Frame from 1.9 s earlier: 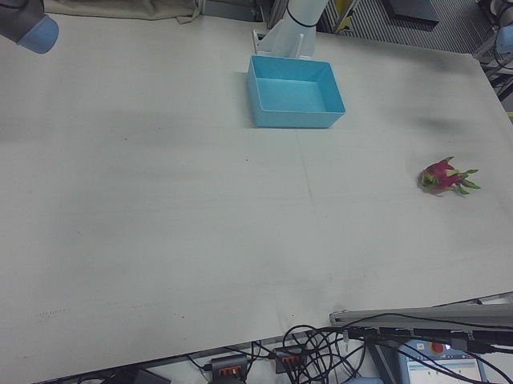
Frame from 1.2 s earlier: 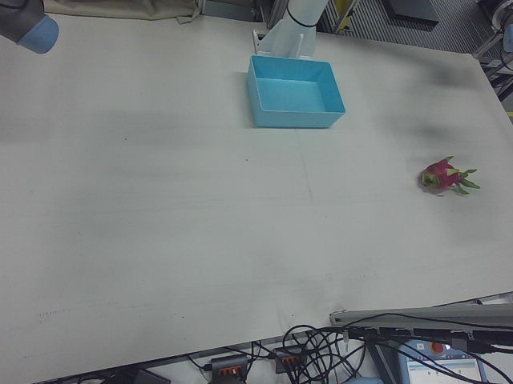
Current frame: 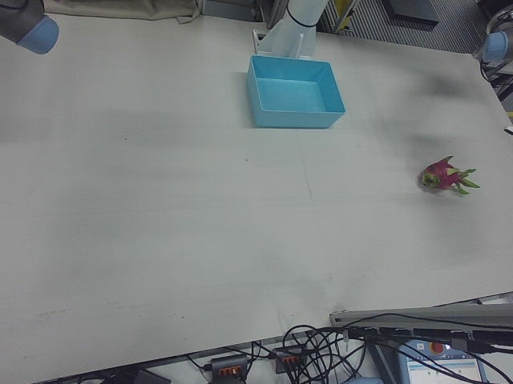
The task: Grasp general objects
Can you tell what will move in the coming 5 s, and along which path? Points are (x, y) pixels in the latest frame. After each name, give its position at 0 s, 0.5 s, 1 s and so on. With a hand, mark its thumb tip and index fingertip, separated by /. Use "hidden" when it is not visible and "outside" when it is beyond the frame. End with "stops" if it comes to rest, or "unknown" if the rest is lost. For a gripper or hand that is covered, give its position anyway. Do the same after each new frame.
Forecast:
white robot hand: (504, 130)/(511, 170) (488, 129)/(502, 174) (471, 128)/(491, 178) (460, 132)/(483, 184) (458, 141)/(481, 191) (453, 142)/(475, 191) (446, 143)/(468, 192) (440, 144)/(462, 193) (434, 145)/(457, 195) (428, 147)/(453, 197) (424, 149)/(449, 197)

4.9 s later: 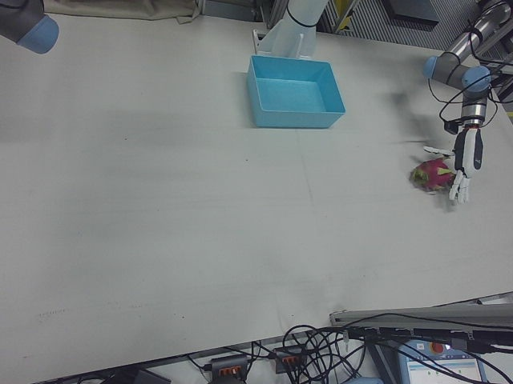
pink dragon fruit: (434, 174) (435, 174) (438, 173) (447, 169) (457, 165) (457, 150) (447, 122) (419, 94) (382, 66) (360, 58) (339, 50)
white robot hand: (423, 148)/(450, 198) (425, 154)/(444, 193) (429, 158)/(439, 188) (443, 153)/(449, 185) (456, 148)/(459, 183) (461, 129)/(454, 168) (459, 96)/(434, 139) (434, 69)/(402, 111) (398, 44)/(365, 82) (378, 36)/(344, 75) (358, 28)/(323, 68)

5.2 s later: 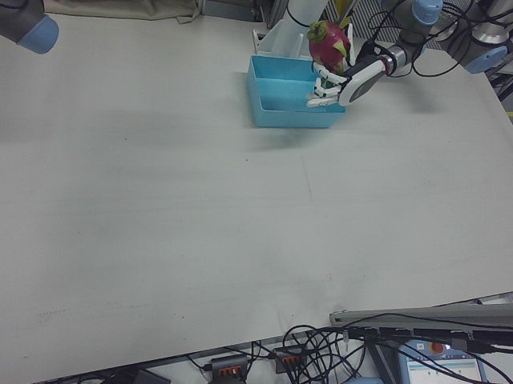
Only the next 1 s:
pink dragon fruit: (329, 46) (327, 46) (314, 55)
white robot hand: (350, 25)/(314, 65) (349, 22)/(312, 63) (344, 24)/(305, 70)

